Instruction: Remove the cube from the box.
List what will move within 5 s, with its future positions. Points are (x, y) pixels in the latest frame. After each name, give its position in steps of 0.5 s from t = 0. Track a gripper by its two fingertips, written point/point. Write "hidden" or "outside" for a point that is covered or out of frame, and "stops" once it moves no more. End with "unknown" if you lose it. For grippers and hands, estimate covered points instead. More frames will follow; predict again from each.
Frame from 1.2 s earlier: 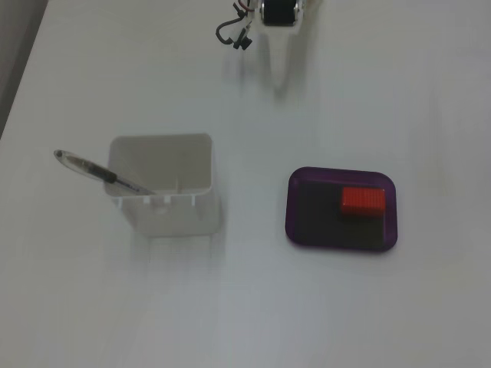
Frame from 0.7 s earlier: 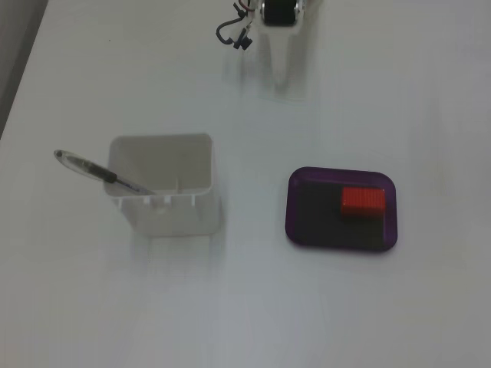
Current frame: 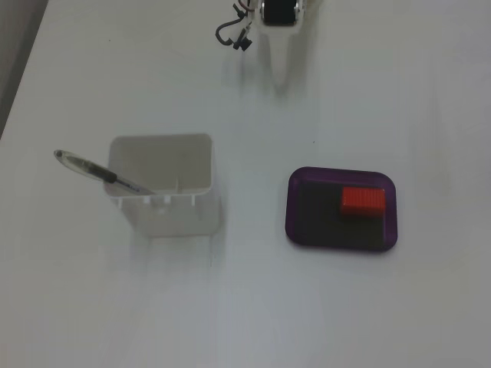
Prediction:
red ribbed block: (363, 202) (363, 202) (363, 202) (363, 202) (364, 201) (374, 185) (383, 127) (322, 111) (313, 126) (312, 136) (311, 155)
gripper: (280, 79)/(280, 79) (292, 73)/(292, 74) (368, 108)/(370, 123) (376, 177)/(377, 199) (352, 192)/(350, 215) (355, 192)/(355, 198) (374, 127)/(375, 132) (307, 115)/(307, 121) (298, 123)/(298, 129) (299, 128)/(299, 135) (307, 76)/(312, 91)

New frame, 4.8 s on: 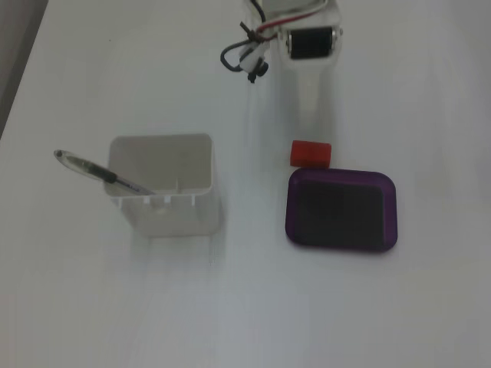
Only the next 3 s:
gripper: (305, 107)/(309, 124) (304, 38)/(309, 47) (295, 72)/(299, 75) (293, 81)/(293, 88) (293, 80)/(292, 81) stops

